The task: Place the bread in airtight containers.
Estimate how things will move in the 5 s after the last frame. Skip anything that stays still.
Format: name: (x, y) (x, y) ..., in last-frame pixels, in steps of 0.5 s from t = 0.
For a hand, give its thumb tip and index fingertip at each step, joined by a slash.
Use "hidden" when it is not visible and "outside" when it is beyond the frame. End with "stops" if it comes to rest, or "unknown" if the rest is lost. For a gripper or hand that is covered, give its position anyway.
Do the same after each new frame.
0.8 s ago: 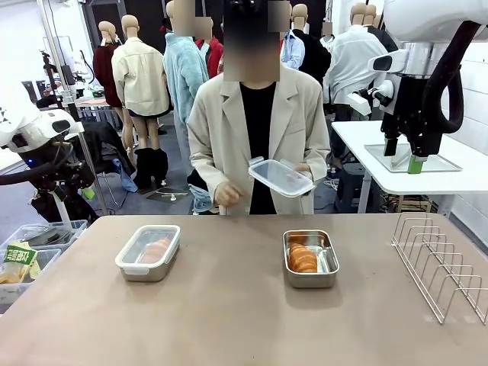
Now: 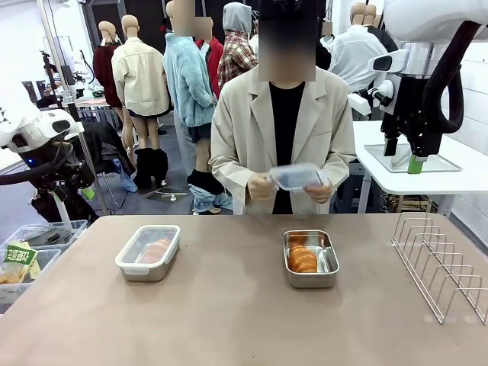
clear plastic lid: (296, 177) (307, 236) (311, 251) stops
human hand on the left: (271, 178)/(274, 187) (286, 236)/(278, 256) (292, 254)/(283, 273) (295, 256)/(291, 271) (301, 257)/(297, 282) (313, 261)/(315, 277) (322, 266)/(316, 280) (310, 236)/(306, 248) outside outside outside
human hand on the right: (323, 179)/(305, 188) (320, 223)/(334, 230) (323, 233)/(335, 230) (323, 254)/(345, 275) (317, 247)/(329, 262) (299, 229)/(308, 247) (303, 228)/(308, 238) (304, 221)/(306, 229) outside outside outside

